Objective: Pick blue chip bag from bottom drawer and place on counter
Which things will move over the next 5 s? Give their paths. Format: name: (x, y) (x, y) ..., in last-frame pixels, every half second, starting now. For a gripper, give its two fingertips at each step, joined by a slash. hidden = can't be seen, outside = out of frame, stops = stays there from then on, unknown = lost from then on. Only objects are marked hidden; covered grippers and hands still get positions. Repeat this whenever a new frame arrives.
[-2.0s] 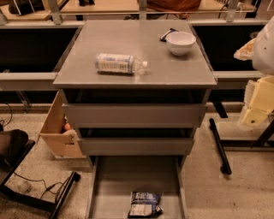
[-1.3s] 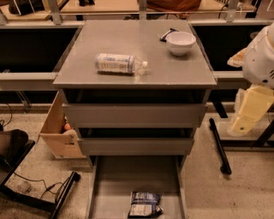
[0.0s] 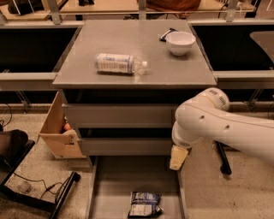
robot gripper: (174, 169)/(175, 128) (169, 174)/(172, 140) (168, 179)/(170, 147) (169, 189)/(172, 161) (170, 195)/(176, 170) (170, 197)/(175, 171) (163, 199)/(167, 175) (156, 203)/(160, 179) (152, 207)/(155, 184) (149, 204)/(152, 189) (146, 202)/(148, 195)

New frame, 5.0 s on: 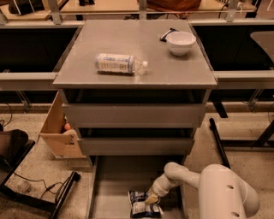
blue chip bag: (145, 204) (146, 196) (149, 181) (147, 191) (151, 186) (155, 173) (156, 169) (158, 137) (154, 104) (150, 74) (150, 52)
robot gripper: (146, 202)/(148, 195) (147, 195)/(148, 189) (149, 182)/(149, 177) (147, 192)/(148, 186) (151, 186)/(152, 179) (155, 174)/(156, 167) (156, 171)/(156, 163) (156, 136)/(156, 128) (152, 101)/(152, 93) (148, 70)/(148, 62) (149, 50)/(149, 42)

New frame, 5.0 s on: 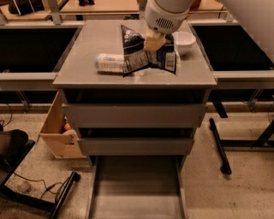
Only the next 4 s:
blue chip bag: (150, 52) (138, 28) (120, 20) (104, 26) (100, 22) (101, 15) (103, 7) (107, 25) (111, 44)
robot gripper: (149, 50)/(149, 42) (139, 27)/(139, 19) (122, 18)/(122, 12) (108, 24)/(107, 17) (104, 20)/(103, 14) (104, 13)/(103, 8) (104, 6)/(104, 1) (106, 16)/(105, 3) (108, 27)/(106, 5)

